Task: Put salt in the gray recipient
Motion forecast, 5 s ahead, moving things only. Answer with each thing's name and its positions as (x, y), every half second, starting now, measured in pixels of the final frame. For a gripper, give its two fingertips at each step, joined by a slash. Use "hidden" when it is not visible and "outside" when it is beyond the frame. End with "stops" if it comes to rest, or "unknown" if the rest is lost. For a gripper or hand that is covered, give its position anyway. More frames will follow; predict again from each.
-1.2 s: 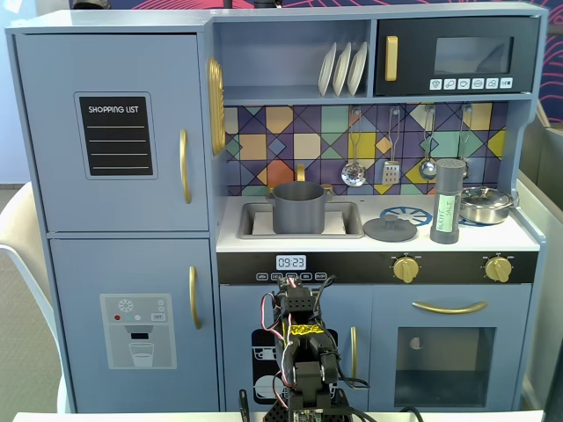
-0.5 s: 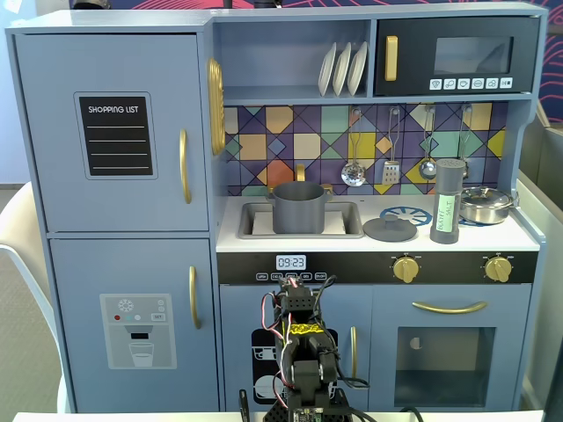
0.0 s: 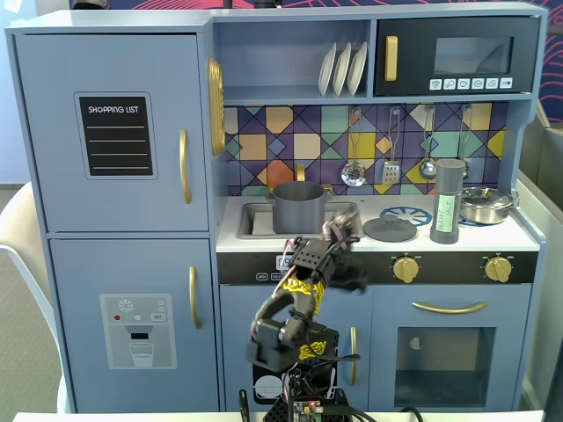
gray salt shaker: (447, 201) (447, 201) (447, 201) (447, 201) (447, 201) (433, 183) (410, 151) (367, 152) (324, 152) (281, 153) (281, 153)
black robot gripper: (368, 281)/(360, 279) (413, 242)/(403, 239) (447, 215)/(428, 211) (461, 204)/(432, 199) (469, 197)/(438, 194) (454, 183)/(425, 176) (427, 162)/(398, 146) (381, 156)/(356, 152) (335, 151)/(315, 159) (289, 146)/(274, 165) (290, 146)/(273, 166)

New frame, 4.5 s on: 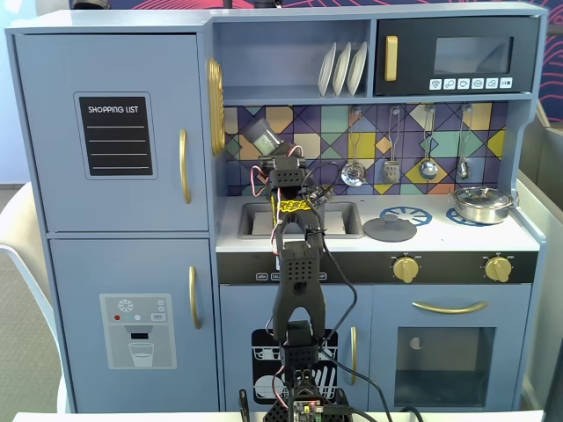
gray salt shaker: (281, 153) (281, 153) (281, 154) (288, 153) (340, 147) (423, 161) (443, 188) (447, 201) stops
black robot gripper: (289, 146)/(274, 165) (290, 146)/(273, 166) (290, 147)/(273, 166) (295, 142)/(282, 165) (350, 142)/(333, 152) (442, 165)/(412, 154) (466, 180)/(434, 180) (469, 196)/(439, 193) (469, 194)/(436, 191) (465, 198)/(431, 193) (403, 224)/(378, 220)

